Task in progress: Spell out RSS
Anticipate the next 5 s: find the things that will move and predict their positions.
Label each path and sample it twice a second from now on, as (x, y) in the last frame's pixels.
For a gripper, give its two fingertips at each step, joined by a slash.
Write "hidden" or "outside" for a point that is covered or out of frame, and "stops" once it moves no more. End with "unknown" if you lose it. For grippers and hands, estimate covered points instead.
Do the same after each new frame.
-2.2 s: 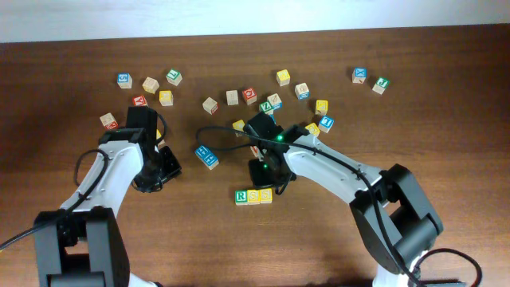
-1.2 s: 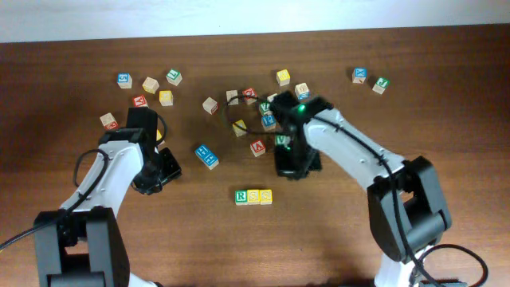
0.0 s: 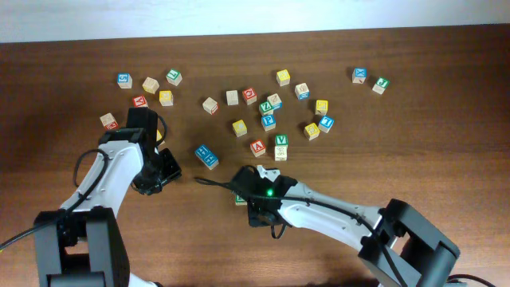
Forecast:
robot's left gripper: (160, 187)/(173, 178) (159, 187)/(173, 178) (159, 187)/(173, 178) (159, 187)/(173, 178) (159, 187)/(173, 178) (160, 188)/(173, 179) (150, 194)/(182, 174) stops
robot's right gripper: (267, 214)/(267, 214) (267, 210)/(267, 210) (266, 209)/(266, 209) (265, 209)/(266, 209) (265, 209)/(265, 209) (273, 199)/(273, 199) (311, 188)/(312, 188) (330, 223)/(372, 223) (359, 195)/(402, 201) (377, 206)/(421, 205) (363, 192)/(405, 188)

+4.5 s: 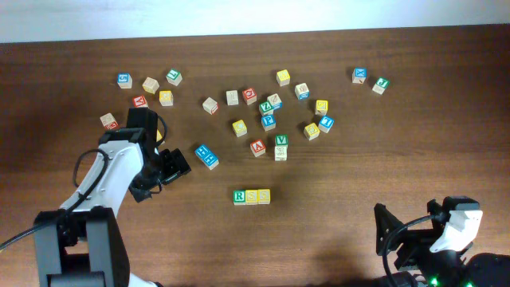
robot's left gripper: (150, 194)/(182, 174) (150, 194)/(182, 174) (150, 194)/(182, 174) (150, 194)/(182, 174) (150, 194)/(182, 174) (150, 194)/(182, 174) (150, 194)/(182, 174) (145, 186)/(179, 165) (113, 206)/(159, 193) (122, 220)/(165, 210) (137, 182)/(179, 185)
robot's right gripper: (377, 206)/(421, 205) (363, 192)/(405, 188) (351, 174)/(391, 166) (352, 175)/(392, 170) stops

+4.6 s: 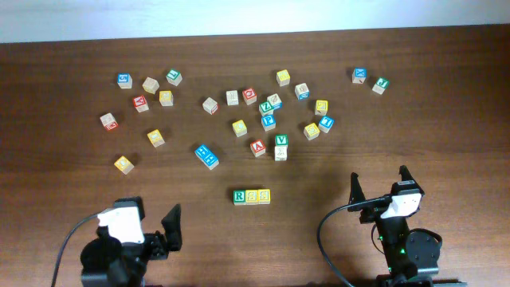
robot's left gripper: (129, 211)/(172, 206) (136, 178)/(178, 180) (134, 181)/(176, 181) (127, 183)/(170, 180) stops

